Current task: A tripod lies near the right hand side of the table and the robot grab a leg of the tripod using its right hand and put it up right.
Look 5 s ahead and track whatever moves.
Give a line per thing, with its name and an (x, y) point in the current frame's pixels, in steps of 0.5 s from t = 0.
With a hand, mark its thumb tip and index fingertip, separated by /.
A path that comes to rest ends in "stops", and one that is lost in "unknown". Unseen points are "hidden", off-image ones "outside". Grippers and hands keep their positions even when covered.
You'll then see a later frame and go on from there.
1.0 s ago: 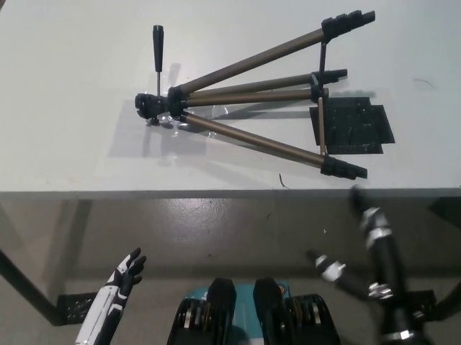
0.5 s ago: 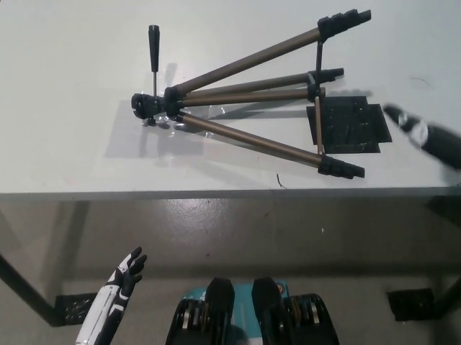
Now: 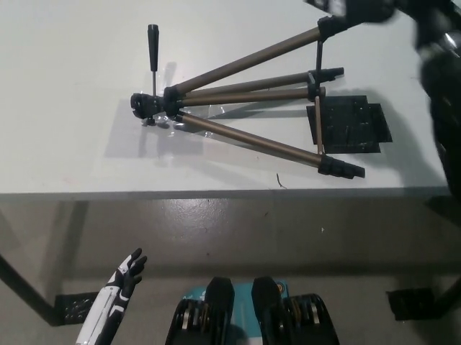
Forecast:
bronze and black tripod: (256, 95) (256, 95) (256, 95) (267, 94) (273, 96) (278, 72) (294, 45) (285, 38) (263, 46) (247, 54) (236, 60)
left robot hand: (141, 278)/(146, 257) (142, 280)/(147, 259) (140, 279)/(146, 260) (140, 278)/(147, 259) (140, 278)/(147, 259) (140, 279)/(147, 260) (140, 280)/(148, 261) (143, 283)/(151, 264) (148, 289)/(156, 270) stops
right robot hand: (297, 0)/(346, 0) (241, 31)/(249, 0) (255, 76)/(226, 20) (285, 93)/(254, 45) (284, 81)/(269, 57) (301, 50)/(283, 21) (325, 15)/(328, 1) (323, 14)/(323, 0) (299, 54)/(295, 34) (290, 63)/(287, 38) (272, 72)/(285, 39)

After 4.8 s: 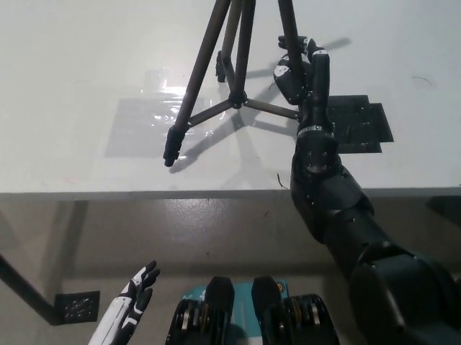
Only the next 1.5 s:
bronze and black tripod: (239, 58) (230, 63) stops
right robot hand: (283, 61)/(279, 39) (254, 88)/(293, 40) (251, 58)/(299, 0) (292, 24)/(362, 0)

